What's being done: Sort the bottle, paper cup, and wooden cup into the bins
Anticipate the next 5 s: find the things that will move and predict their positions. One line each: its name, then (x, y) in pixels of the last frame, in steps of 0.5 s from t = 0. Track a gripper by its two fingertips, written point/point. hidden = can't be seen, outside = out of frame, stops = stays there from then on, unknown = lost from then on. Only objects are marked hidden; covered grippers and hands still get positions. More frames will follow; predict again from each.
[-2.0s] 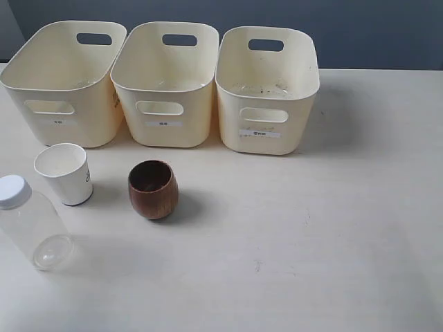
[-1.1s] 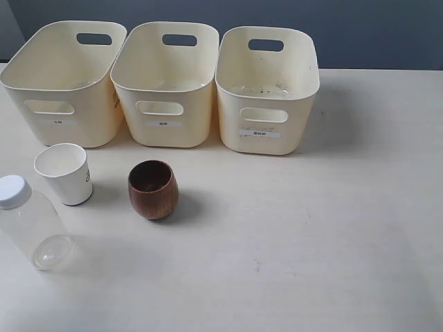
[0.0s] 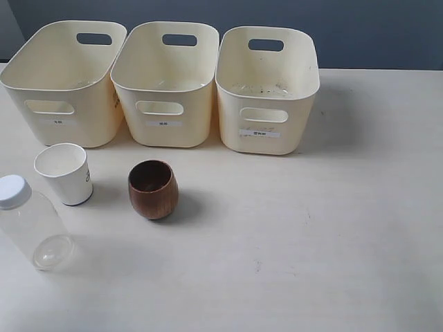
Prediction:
brown wooden cup: (153, 190) (153, 190) (153, 190) (153, 190) (153, 190) (153, 190) (153, 190) (133, 154) (99, 94) (65, 34) (72, 38)
robot's right gripper: outside outside outside outside (163, 102)/(163, 101) (127, 201)/(138, 163) (134, 211)/(144, 177) (136, 184)/(138, 178) (118, 57)/(121, 49) outside (74, 66)/(77, 61)

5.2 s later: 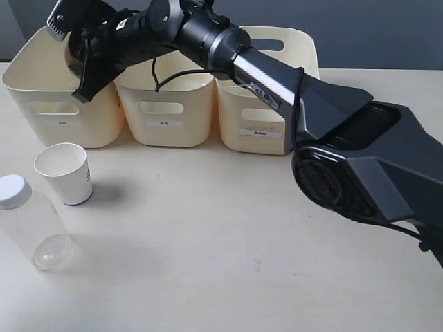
brown wooden cup: (85, 57) (82, 93) (72, 88) (84, 86) (84, 86) hidden hidden hidden (84, 86) stops
clear plastic bottle: (33, 223) (33, 223) (33, 223) (33, 223) (33, 223) (33, 223) (33, 223) (38, 168) (43, 100) (132, 65) (224, 55)
robot's right gripper: (76, 68)/(79, 63) (73, 72)/(80, 61) (39, 19)/(49, 4) outside outside/(8, 162) (15, 218)/(24, 171) (11, 216)/(18, 172) (15, 206)/(18, 174) (1, 89)/(10, 49) outside (201, 28)/outside

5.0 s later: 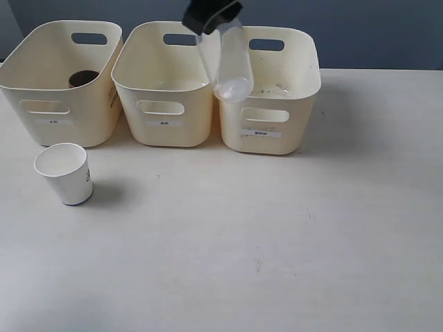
clear plastic bottle: (224, 55) (264, 33) (260, 69) (261, 76) stops
white paper cup: (65, 174) (65, 174) (65, 174) (65, 174) (65, 174) (65, 174) (65, 174) (65, 174) (68, 173) (82, 128) (104, 29)
robot's right gripper: (201, 28)/outside (249, 6)/outside (249, 49)/(269, 33) (251, 62)/(270, 49) (249, 54)/(274, 41) (182, 61)/(202, 35) (75, 137)/(80, 98) (60, 171)/(63, 137) (67, 192)/(69, 159) (71, 165)/(71, 164) (119, 18)/(120, 17)

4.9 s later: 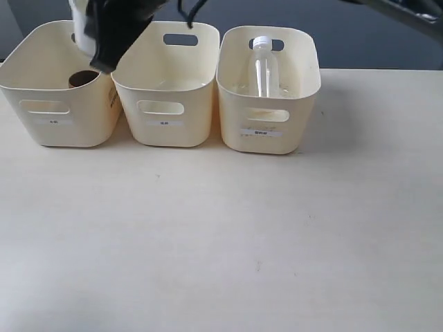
white paper cup: (91, 24) (154, 47) (157, 89) (151, 102) stops
robot's right gripper: (96, 35)/(97, 34) (160, 53)/(160, 53) (162, 73)/(169, 62) (182, 29)/(182, 29) (277, 42)/(277, 42) outside outside outside outside outside outside

